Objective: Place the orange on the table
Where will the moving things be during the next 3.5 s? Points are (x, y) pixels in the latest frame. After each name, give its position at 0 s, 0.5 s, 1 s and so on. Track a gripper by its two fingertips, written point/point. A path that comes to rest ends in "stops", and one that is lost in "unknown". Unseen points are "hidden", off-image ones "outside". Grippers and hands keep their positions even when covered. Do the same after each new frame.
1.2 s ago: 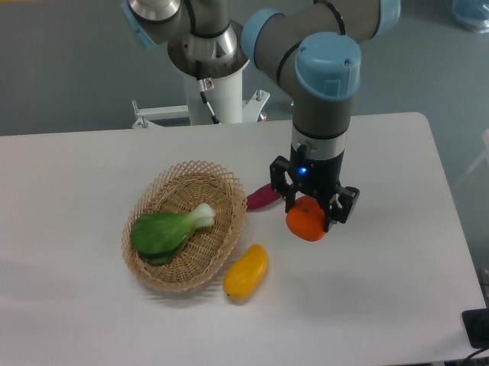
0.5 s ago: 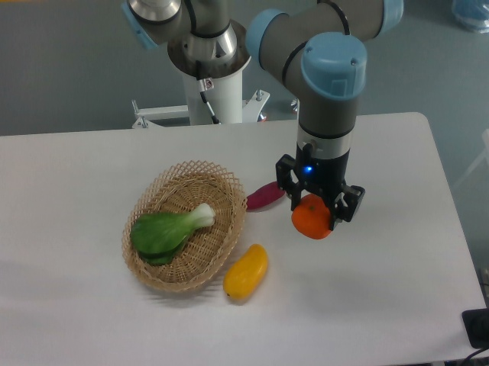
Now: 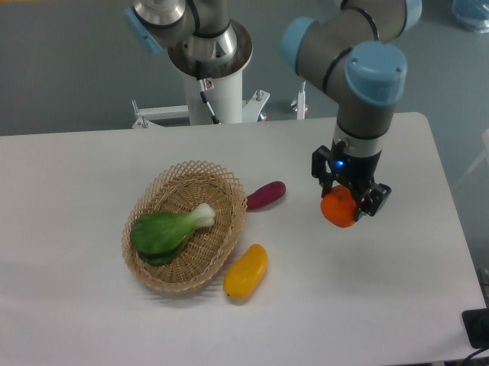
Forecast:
orange: (340, 207) (339, 213) (337, 214) stops
gripper: (359, 216)/(331, 196) (355, 223)/(330, 204) (351, 223)/(327, 205) (347, 224)/(323, 206) (353, 227)/(321, 204) (368, 227)/(333, 205) (400, 222)/(357, 199) (398, 203)/(354, 177)

